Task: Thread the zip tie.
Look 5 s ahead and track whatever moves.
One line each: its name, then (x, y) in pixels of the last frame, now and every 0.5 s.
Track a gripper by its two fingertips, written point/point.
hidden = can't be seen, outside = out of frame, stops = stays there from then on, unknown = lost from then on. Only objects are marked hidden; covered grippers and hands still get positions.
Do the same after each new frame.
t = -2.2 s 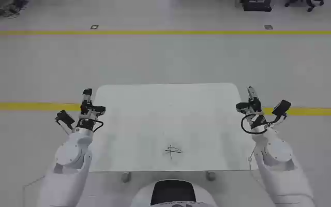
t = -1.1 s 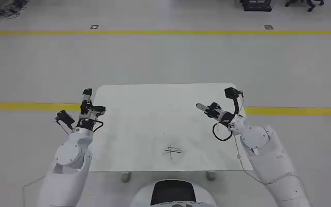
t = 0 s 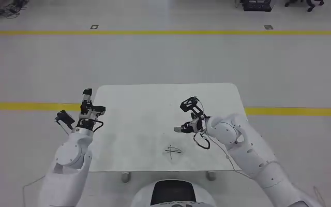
robot's right gripper: (173, 130)/(193, 117) (169, 136)/(190, 120) (162, 146)/(185, 132) (164, 147)/(186, 133) (162, 150)/(185, 138) (161, 154)/(184, 142) (162, 154)/(185, 142) (167, 151)/(183, 144) (166, 151)/(179, 144) (165, 152)/(177, 146) (167, 153)/(177, 148)

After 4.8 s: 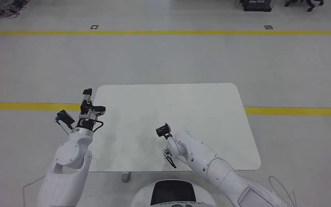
robot's right gripper: (167, 152)/(176, 147) (167, 154)/(176, 149) (167, 153)/(174, 149) (167, 151)/(173, 147) (170, 150)/(171, 149) (170, 149)/(170, 149) (168, 150)/(173, 146) (170, 150)/(173, 148) (169, 151)/(172, 148) stops

